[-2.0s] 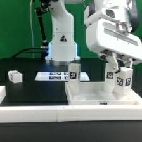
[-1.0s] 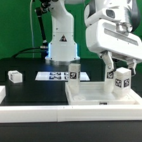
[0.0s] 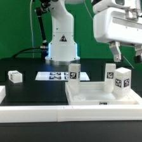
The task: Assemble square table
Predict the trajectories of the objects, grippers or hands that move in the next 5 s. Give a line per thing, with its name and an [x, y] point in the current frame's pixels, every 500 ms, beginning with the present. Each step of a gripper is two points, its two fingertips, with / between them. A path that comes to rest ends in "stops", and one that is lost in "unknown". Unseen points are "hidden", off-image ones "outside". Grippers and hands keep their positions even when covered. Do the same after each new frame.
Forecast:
gripper: [121, 61]/[137, 62] [117, 63]/[133, 61] [109, 63]/[127, 60] [106, 65]/[126, 62] [102, 68]/[123, 64] [106, 69]/[127, 67] [103, 71]/[125, 69] [116, 71]/[137, 69] [115, 74]/[137, 71] [112, 75]/[133, 73] [117, 75]/[127, 74]

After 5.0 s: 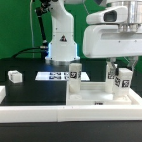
white table leg with markers: [122, 83] [122, 84] [122, 84] [123, 84] [125, 84] [125, 84] [125, 84] [124, 85] [125, 85] [125, 85] [126, 85]
white square tabletop: [97, 94] [97, 94] [99, 95] [100, 96] stops
gripper: [117, 75]/[127, 74] [116, 75]/[127, 74] [117, 75]/[129, 75] [120, 76]/[131, 76] [123, 75]/[131, 76] [124, 75]/[131, 76] [118, 75]/[139, 75] [113, 76]/[140, 75] [112, 77]/[139, 74] [112, 76]/[138, 74] [119, 76]/[131, 75]

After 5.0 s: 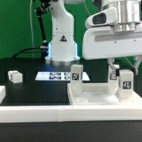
gripper: [119, 76]/[131, 75] [119, 76]/[131, 75] [121, 75]/[132, 75] [122, 75]/[130, 75] [126, 74]/[131, 76] [121, 74]/[141, 75] [116, 75]/[141, 75] [114, 77]/[141, 75] [114, 78]/[139, 76] [120, 77]/[132, 76] [120, 77]/[132, 77]

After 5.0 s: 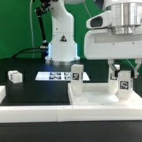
gripper: [120, 77]/[132, 77] [121, 77]/[130, 78] [121, 77]/[127, 79] [122, 77]/[127, 79] [118, 77]/[139, 79] [119, 78]/outside [116, 79]/outside [116, 79]/[139, 78] [121, 79]/[133, 78] [121, 79]/[133, 79] [123, 78]/[133, 79]

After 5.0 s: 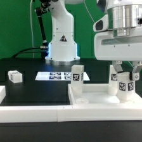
gripper: [123, 78]/[133, 79] [126, 78]/[132, 80] [126, 78]/[133, 80] [122, 78]/outside [119, 79]/outside [115, 79]/outside [117, 80]/[138, 79] [121, 80]/[133, 79] [121, 80]/[132, 81] [123, 80]/[132, 81] [125, 79]/[131, 81]

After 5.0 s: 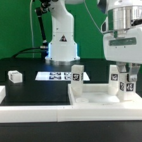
gripper: [125, 79]/[131, 81] [123, 79]/[134, 82] [118, 79]/[140, 81] [116, 78]/outside [113, 79]/[141, 79] [121, 79]/[133, 79] [120, 79]/[132, 80] [121, 79]/[131, 80] [124, 79]/[130, 80] [125, 79]/[128, 80] [124, 77]/[134, 80]

